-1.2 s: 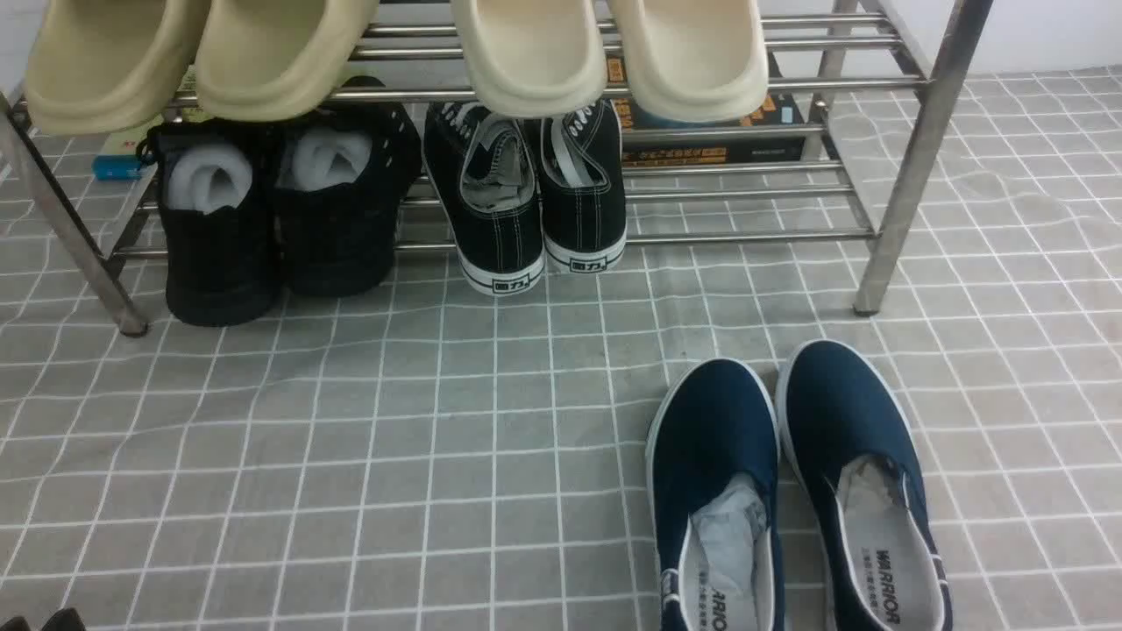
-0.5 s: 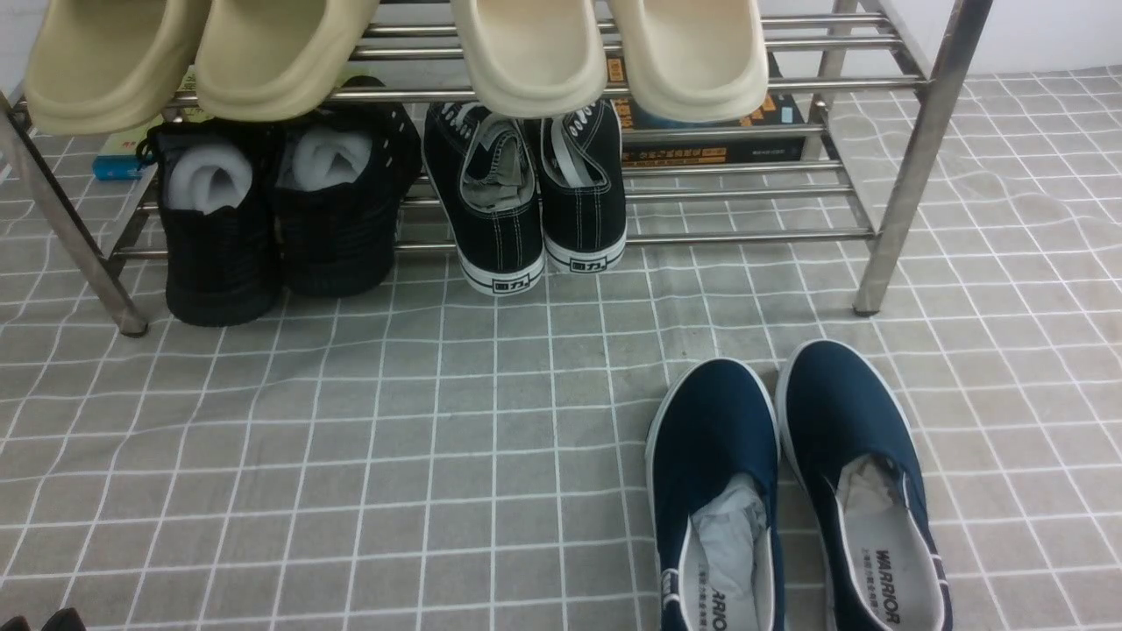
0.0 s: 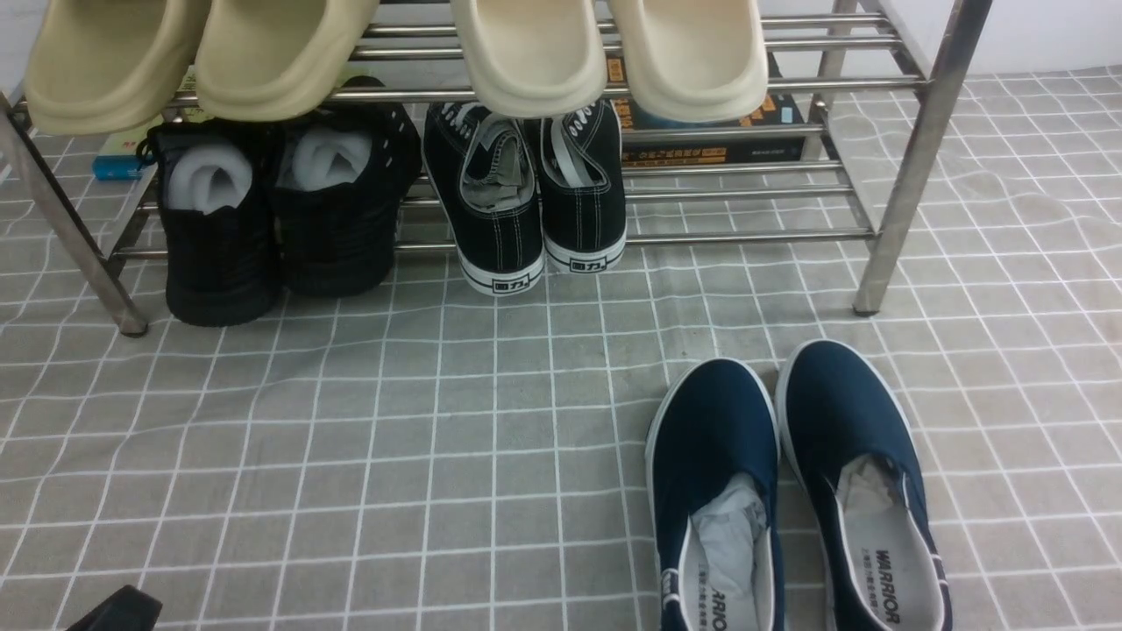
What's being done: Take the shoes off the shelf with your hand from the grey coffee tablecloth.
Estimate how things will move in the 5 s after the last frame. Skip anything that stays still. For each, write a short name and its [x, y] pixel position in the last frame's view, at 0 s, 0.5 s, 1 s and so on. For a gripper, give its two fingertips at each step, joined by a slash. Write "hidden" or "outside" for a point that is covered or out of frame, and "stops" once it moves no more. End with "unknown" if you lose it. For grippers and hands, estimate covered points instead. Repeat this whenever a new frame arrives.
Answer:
black knit sneaker: [216, 214] [216, 214] [216, 214] [216, 214] [216, 214] [216, 220] [197, 307] [182, 421] [186, 470] stops
robot's left gripper: outside/[130, 608] [69, 565]/[72, 545] [140, 474]/[141, 473] [86, 284]/[136, 252] [133, 222]/[173, 166] [172, 242]/[192, 215] [139, 309]/[144, 305] [94, 525]/[101, 520] [42, 410]/[112, 363] [222, 221]/[268, 171] [282, 226]/[315, 187]

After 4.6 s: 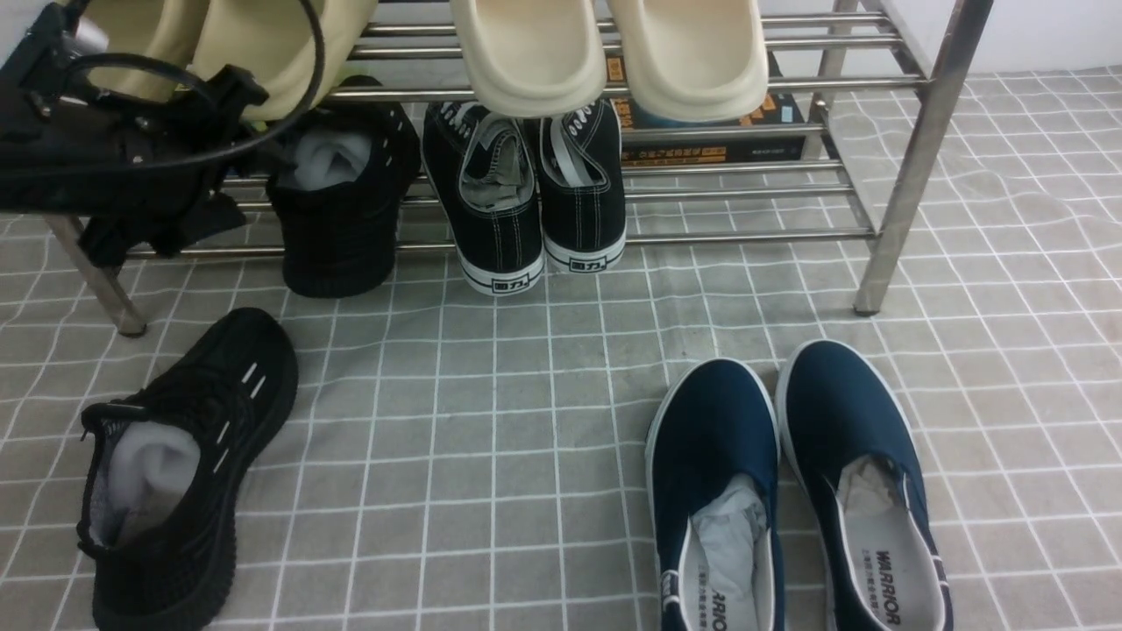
black knit sneaker: [342, 191] [344, 193] [345, 212] [344, 341] [342, 470] stops
robot's left gripper: [237, 207]/[281, 158] [291, 227]/[311, 203] [297, 217]/[304, 210] [260, 440]/[269, 433] [254, 517]/[278, 497] [21, 385]/[84, 369] outside outside outside outside outside

